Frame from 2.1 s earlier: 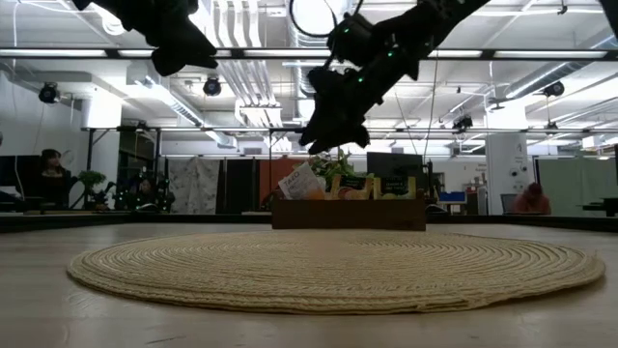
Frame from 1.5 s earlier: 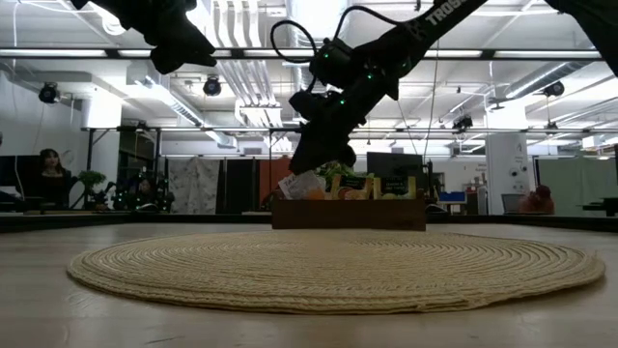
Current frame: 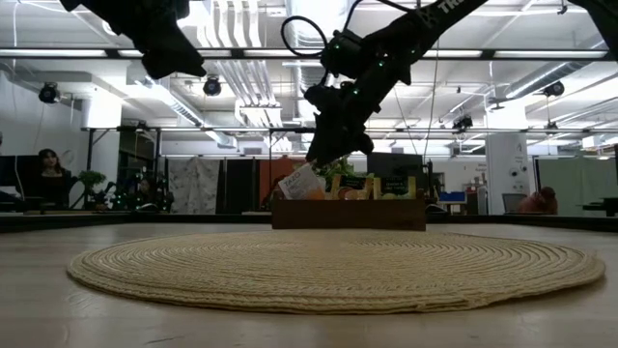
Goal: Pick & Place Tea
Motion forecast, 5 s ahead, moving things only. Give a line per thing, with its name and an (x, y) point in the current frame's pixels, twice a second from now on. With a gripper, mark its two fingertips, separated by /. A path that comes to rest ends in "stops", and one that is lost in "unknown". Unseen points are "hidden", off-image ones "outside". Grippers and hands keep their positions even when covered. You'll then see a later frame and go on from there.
robot's left gripper: (201, 65)/(199, 55) (200, 63)/(199, 53) (200, 58)/(199, 48) (199, 56)/(198, 45) (196, 48)/(194, 37) (193, 45)/(192, 33) (193, 45)/(193, 33) (192, 38)/(192, 30) (183, 28)/(183, 28) (184, 58)/(184, 58) (186, 72)/(186, 72)
robot's right gripper: (308, 160)/(316, 165) (298, 173)/(306, 178) (302, 175)/(303, 175) (299, 168)/(299, 168) (297, 165)/(297, 165) (299, 171)/(299, 171) (303, 177)/(310, 182) (305, 121)/(307, 123) (339, 61)/(339, 61) (373, 64)/(373, 64) (383, 120)/(383, 121)

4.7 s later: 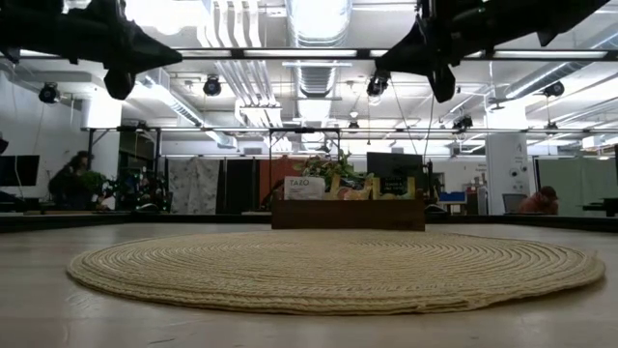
robot's left gripper: (184, 62)/(184, 62) (184, 73)/(184, 73) (179, 98)/(179, 98) (178, 99)/(178, 99) (173, 106)/(173, 106) (168, 91)/(167, 91) (161, 92)/(161, 92) (154, 92)/(154, 92) (154, 88)/(154, 88) (155, 92)/(155, 92) (155, 93)/(155, 93)
robot's right gripper: (374, 66)/(374, 66) (383, 119)/(383, 119) (413, 99)/(413, 99) (434, 97)/(434, 97) (450, 108)/(450, 109) (460, 112)/(460, 112) (475, 101)/(475, 101) (480, 88)/(480, 88) stops

